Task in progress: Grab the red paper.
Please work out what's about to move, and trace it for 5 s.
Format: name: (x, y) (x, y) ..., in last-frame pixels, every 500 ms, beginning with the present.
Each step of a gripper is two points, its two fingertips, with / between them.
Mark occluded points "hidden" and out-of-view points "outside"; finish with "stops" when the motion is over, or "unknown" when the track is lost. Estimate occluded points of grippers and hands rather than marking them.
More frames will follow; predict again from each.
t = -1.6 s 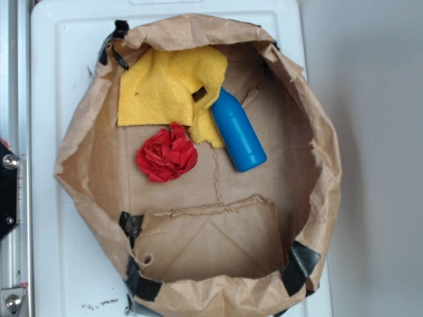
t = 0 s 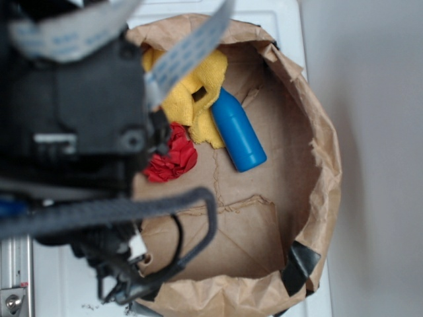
crumpled red paper: (167, 155) (167, 155) (167, 155) hidden hidden hidden hidden (162, 155) (149, 155) (150, 150) (143, 159)
black robot gripper: (99, 99)/(137, 228) (107, 102)/(141, 223) (115, 106)/(144, 218) (141, 108)/(172, 212) (184, 112)/(219, 201) (219, 121)/(245, 201) (204, 115)/(229, 191) (201, 108)/(226, 177) (174, 112)/(199, 181) (172, 110)/(198, 181) (160, 105)/(192, 173)

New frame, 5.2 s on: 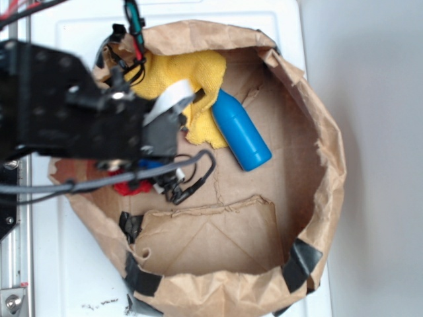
black robot gripper: (132, 109)/(169, 177) (133, 112)/(169, 190) (170, 113)/(199, 188) (188, 114)/(214, 186) (188, 116)/(210, 190) (182, 97)/(191, 171) (141, 79)/(148, 156) (127, 85)/(132, 166) (115, 92)/(122, 175) (110, 101)/(124, 183) (104, 109)/(126, 190)

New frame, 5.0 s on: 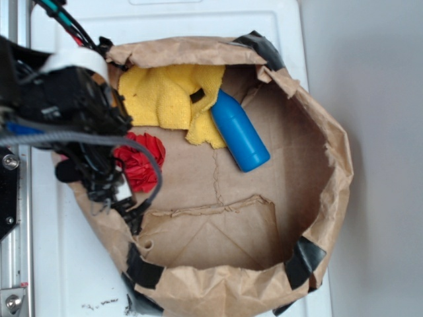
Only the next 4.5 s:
crumpled red paper: (139, 162) (149, 157) (159, 152) (169, 146) (184, 145) (190, 144) (205, 140) hidden hidden hidden
blue plastic bottle: (239, 130) (239, 130) (239, 131) (239, 131) (239, 131) (239, 130) (248, 127) (258, 121) (269, 112) (272, 109)
yellow cloth: (173, 98) (174, 98) (175, 98) (176, 98) (177, 94) (177, 93) (183, 91) (191, 89) (202, 86) (206, 85)
black robot gripper: (104, 109)/(126, 190) (114, 115)/(140, 189) (124, 121)/(154, 188) (134, 127)/(168, 186) (151, 127)/(183, 186) (161, 123)/(186, 187) (178, 118)/(202, 183) (196, 114)/(219, 180) (211, 113)/(232, 171) (216, 118)/(232, 165)

